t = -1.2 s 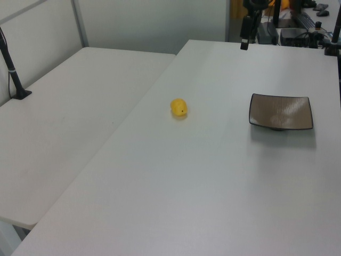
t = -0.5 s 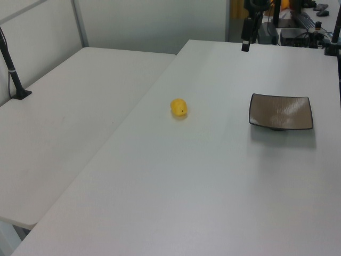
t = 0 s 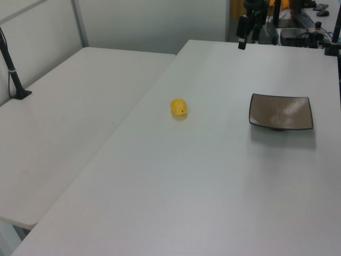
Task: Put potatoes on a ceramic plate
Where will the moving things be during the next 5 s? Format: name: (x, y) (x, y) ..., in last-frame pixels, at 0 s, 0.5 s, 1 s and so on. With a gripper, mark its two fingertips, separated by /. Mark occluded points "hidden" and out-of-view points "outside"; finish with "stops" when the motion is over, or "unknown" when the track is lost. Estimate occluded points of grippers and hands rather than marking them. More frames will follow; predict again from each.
yellow potato: (179, 107) (179, 107) (179, 107) (179, 107) (179, 107) (179, 107) (179, 107) (177, 105) (181, 90) (206, 60) (250, 57)
gripper: (254, 41)/(242, 50) (236, 41)/(214, 44) (213, 54)/(190, 55) (195, 80)/(173, 78) (190, 97)/(169, 95) (187, 102)/(167, 100) (186, 108)/(166, 107) (183, 111)/(169, 111) (180, 94)/(166, 93) (211, 58)/(197, 61) (255, 56)/(248, 64)

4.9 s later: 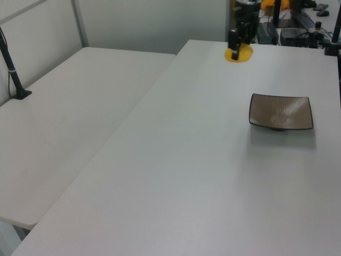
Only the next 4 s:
yellow potato: (239, 53) (271, 73) (288, 97) (281, 103) (279, 110) stops
gripper: (245, 54)/(236, 60) (279, 73)/(279, 80) (290, 96)/(292, 104) (282, 101)/(282, 109) (281, 103)/(281, 114) (269, 75)/(265, 86) (271, 26)/(265, 35) (264, 29)/(259, 37) (248, 34)/(244, 42)

